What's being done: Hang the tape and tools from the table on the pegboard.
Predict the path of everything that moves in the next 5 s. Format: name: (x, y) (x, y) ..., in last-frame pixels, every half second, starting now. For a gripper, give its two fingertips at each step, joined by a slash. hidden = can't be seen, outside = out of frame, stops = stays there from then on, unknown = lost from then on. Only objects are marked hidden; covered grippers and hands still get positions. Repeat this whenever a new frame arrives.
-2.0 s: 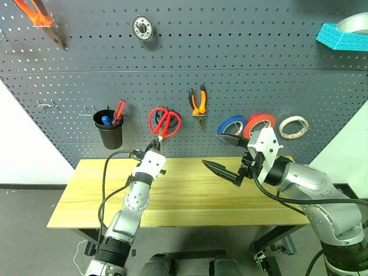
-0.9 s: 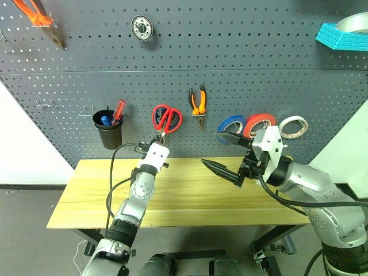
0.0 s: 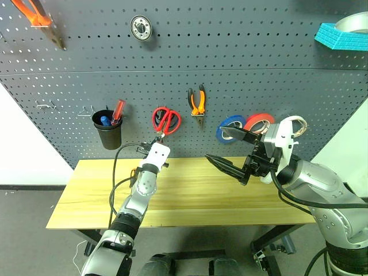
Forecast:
red-handled scissors: (166, 124) (165, 129) (164, 128) (164, 127) (163, 127) (161, 126) (161, 122) (161, 120) (159, 120) (160, 120) (162, 122)
orange and black screwdriver: (132, 185) (132, 185) (132, 185) (132, 185) (131, 186) (129, 187) (128, 183) (127, 181) (130, 181) (133, 182) (144, 197)
left gripper: (159, 136)/(162, 137) (148, 150)/(164, 156) (132, 161)/(149, 166) (118, 171)/(137, 175) (120, 173)/(137, 175) (121, 174)/(136, 176) (116, 175)/(132, 177) (119, 172)/(134, 174) (127, 174)/(132, 174) (131, 174)/(136, 175) (143, 190)/(148, 191)
right gripper: (205, 154)/(219, 127) (205, 154)/(220, 127) (205, 154)/(220, 127) (206, 155)/(221, 128) (206, 160)/(220, 133) (206, 164)/(220, 137) (206, 170)/(220, 143) (207, 173)/(220, 146) (208, 172)/(221, 146) (207, 169)/(220, 143) (204, 164)/(217, 139)

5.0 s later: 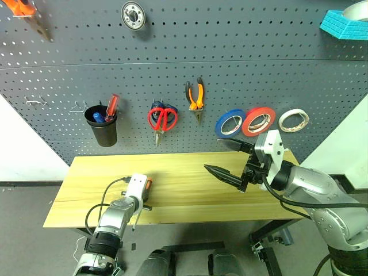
orange and black screwdriver: (144, 197) (167, 171) (185, 144) (163, 103) (130, 68) (105, 74) (106, 78) (107, 92) (102, 93) (104, 112) (104, 116)
left gripper: (143, 190)/(148, 191) (166, 166)/(171, 168) (184, 139)/(190, 143) (162, 99)/(168, 103) (130, 63)/(137, 68) (102, 70)/(110, 74) (103, 77)/(112, 80) (104, 91)/(113, 94) (99, 89)/(109, 93) (95, 88)/(115, 96) (103, 81)/(124, 94)
right gripper: (204, 164)/(217, 139) (203, 159)/(216, 134) (202, 152)/(216, 128) (219, 135)/(231, 106) (224, 133)/(236, 105) (224, 135)/(237, 106) (227, 143)/(240, 115) (231, 144)/(243, 117) (235, 141)/(246, 114) (235, 141)/(247, 115) (243, 140)/(256, 114)

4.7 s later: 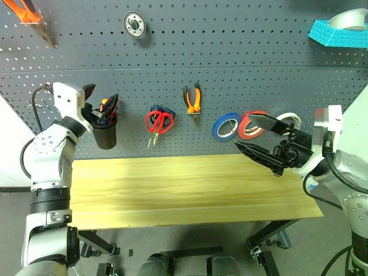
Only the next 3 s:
left gripper: (95, 84)/(118, 94) (108, 78)/(129, 94) (122, 94)/(139, 111) (131, 138)/(145, 150) (128, 172)/(141, 179) (130, 181)/(142, 188) (134, 182)/(146, 188)
right gripper: (235, 141)/(247, 115) (248, 139)/(262, 113) (265, 140)/(283, 118) (270, 159)/(290, 144) (267, 177)/(289, 170) (260, 185)/(283, 180) (253, 189)/(274, 184)

